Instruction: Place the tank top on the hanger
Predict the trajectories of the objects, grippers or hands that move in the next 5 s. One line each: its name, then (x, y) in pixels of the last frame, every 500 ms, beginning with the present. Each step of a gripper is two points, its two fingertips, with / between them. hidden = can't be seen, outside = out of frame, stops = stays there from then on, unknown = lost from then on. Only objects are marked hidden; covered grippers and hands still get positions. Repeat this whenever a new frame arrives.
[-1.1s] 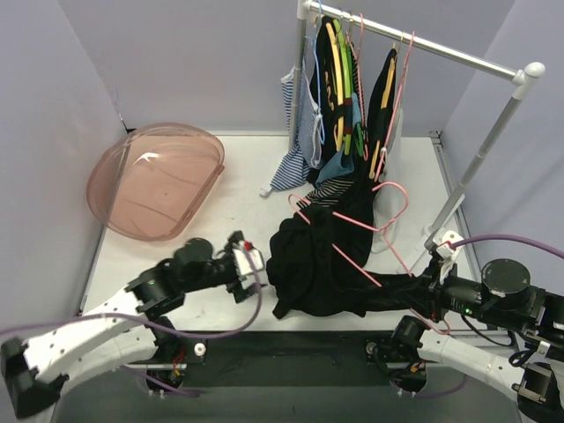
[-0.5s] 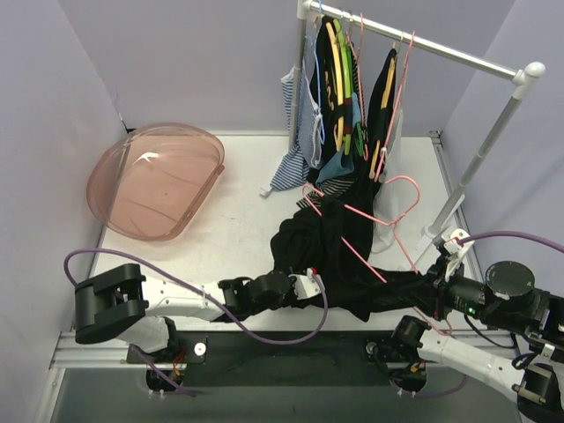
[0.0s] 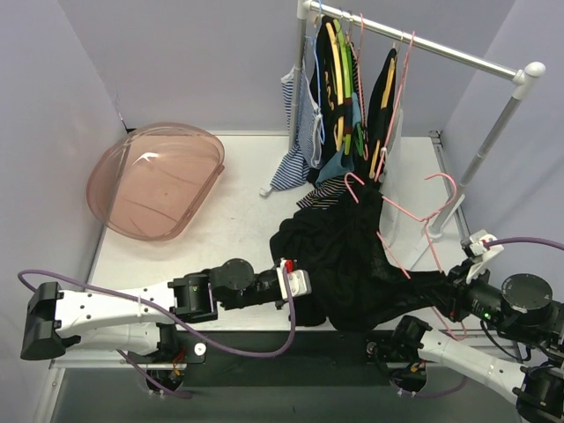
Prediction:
black tank top: (370, 273) (405, 271) (402, 279) (397, 285) (394, 283) (416, 240) (438, 189) (432, 182) (426, 206) stops
pink wire hanger: (412, 242) (452, 237) (438, 248) (429, 257) (427, 259) (456, 214) (493, 156) (488, 143) (475, 171) (466, 174) (469, 174)
robot's left gripper: (318, 281)/(318, 281) (371, 284)/(371, 284) (382, 294)/(382, 294) (377, 295)/(377, 295) (372, 293)/(372, 293) (382, 255)/(382, 255) (380, 222)/(391, 251) (346, 224)/(357, 257) (328, 229)/(339, 264) (324, 233)/(334, 267) (324, 233)/(334, 267)
robot's right gripper: (420, 282)/(420, 281) (451, 277)/(451, 276) (440, 283)/(440, 283) (442, 291)/(442, 291) (430, 301)/(430, 301) (458, 267)/(459, 267) (478, 197)/(478, 197) (476, 193)/(477, 192) (462, 218)/(462, 218) (452, 220)/(452, 220) (451, 220)/(451, 220)

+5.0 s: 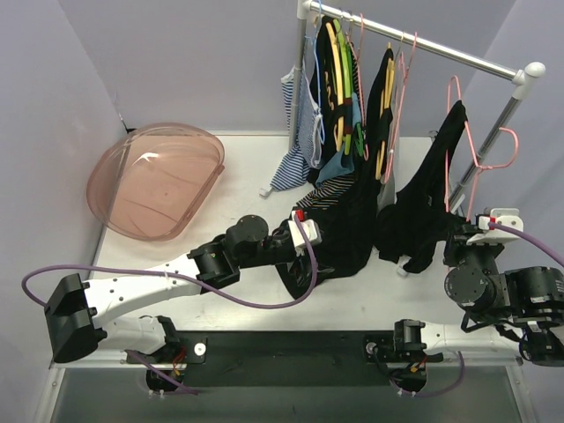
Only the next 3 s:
black tank top: (421, 206) (423, 201) (423, 213) (408, 184) (404, 181) stops
pink wire hanger: (469, 174) (464, 171) (470, 169) (432, 133) (422, 124) stops
robot's left gripper: (324, 233)/(334, 268) (367, 293)/(365, 331) (365, 294)/(362, 333) (349, 284)/(350, 324) (333, 270)/(339, 310) (291, 216)/(308, 248) (240, 177)/(267, 200)
robot's right gripper: (451, 219)/(452, 219) (451, 218)/(452, 218) (447, 210)/(448, 210) (426, 163)/(426, 163) (413, 153)/(415, 153) (400, 165)/(440, 167) (380, 173)/(423, 172)

